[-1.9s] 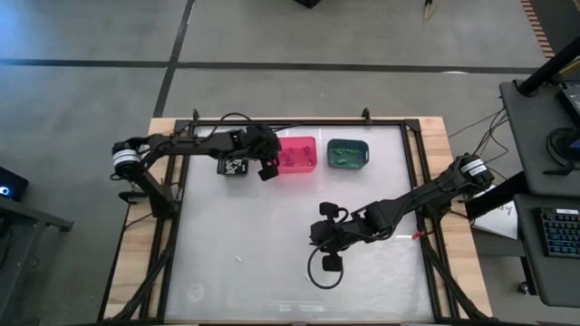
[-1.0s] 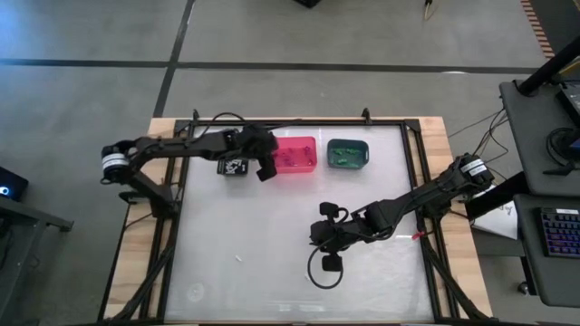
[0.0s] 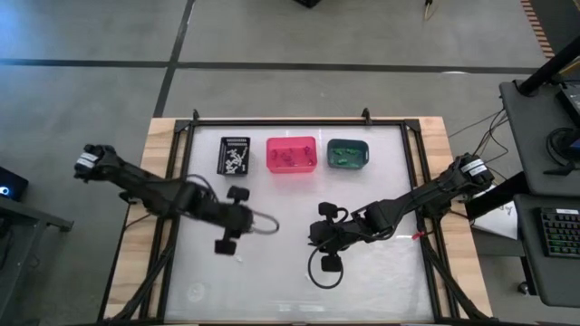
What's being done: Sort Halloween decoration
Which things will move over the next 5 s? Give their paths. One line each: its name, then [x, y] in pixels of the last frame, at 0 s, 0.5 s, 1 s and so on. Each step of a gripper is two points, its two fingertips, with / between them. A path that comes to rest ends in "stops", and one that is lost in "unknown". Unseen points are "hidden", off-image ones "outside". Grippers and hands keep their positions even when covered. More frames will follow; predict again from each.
small white toy bone: [238, 258] hidden hidden hidden hidden hidden hidden hidden hidden hidden [236, 159]
robot's left gripper: [254, 222]/[252, 229] [241, 251]/[239, 258] [238, 255]/[236, 261] [238, 256]/[237, 259] [238, 256]/[238, 256] [238, 221]/[238, 221] [233, 167]/[233, 167] [234, 151]/[234, 151] [234, 148]/[237, 154] [253, 163]/[256, 170] [259, 194]/[261, 203]
robot's right gripper: [309, 244]/[309, 239] [309, 244]/[309, 239] [309, 244]/[309, 239] [309, 244]/[309, 239] [312, 246]/[312, 241] [317, 249]/[317, 244] [317, 250]/[317, 245] [317, 250]/[317, 245] [316, 250]/[317, 246] [317, 258]/[319, 255] [313, 272]/[315, 268]

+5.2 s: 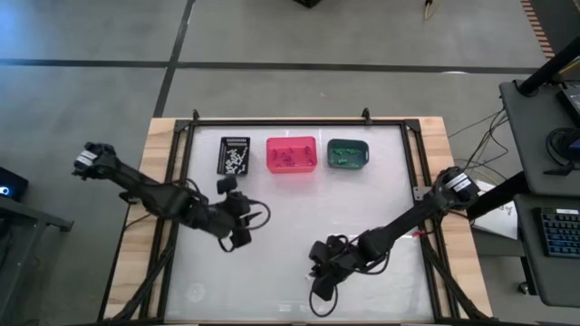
small white toy bone: [307, 278] hidden hidden hidden hidden hidden hidden [293, 264] [271, 224] [244, 181] [230, 162]
robot's left gripper: [259, 202]/[261, 210] [258, 211]/[261, 219] [259, 211]/[261, 219] [259, 211]/[261, 219] [258, 210]/[261, 218] [258, 210]/[261, 218] [259, 209]/[261, 218] [258, 210]/[260, 218] [243, 214]/[246, 223] [233, 205]/[235, 215] [230, 208]/[231, 215]
robot's right gripper: [311, 274]/[312, 271] [313, 279]/[313, 274] [309, 283]/[308, 278] [307, 280]/[306, 277] [307, 279]/[306, 275] [309, 280]/[307, 272] [307, 281]/[306, 275] [304, 276]/[304, 276] [271, 229]/[271, 229] [243, 178]/[243, 178] [229, 158]/[229, 158]

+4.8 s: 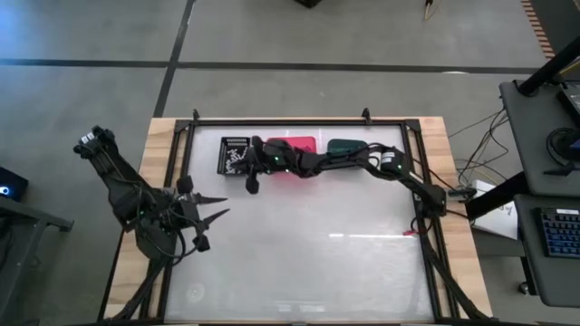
robot's left gripper: [228, 200]/[230, 208] [237, 230]/[237, 236] [238, 236]/[237, 242] [237, 231]/[237, 237] [239, 224]/[238, 230] [240, 212]/[240, 218] [240, 197]/[240, 203] [236, 191]/[236, 197] [228, 189]/[228, 194] stops
robot's right gripper: [232, 165]/[232, 165] [229, 154]/[229, 154] [231, 153]/[231, 153] [232, 154]/[233, 149] [236, 172]/[236, 166] [267, 174]/[267, 168] [300, 176]/[299, 170] [321, 178]/[320, 172] [336, 177]/[335, 172] [343, 178]/[342, 173] [353, 181]/[352, 177]

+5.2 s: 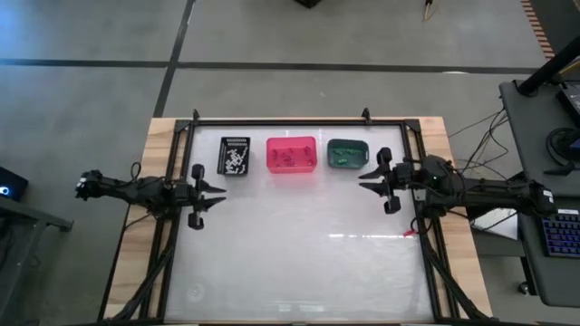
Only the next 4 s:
robot's right gripper: [358, 182]/[358, 178] [370, 187]/[370, 182] [366, 187]/[366, 184] [366, 187]/[366, 183] [366, 188]/[366, 184] stops

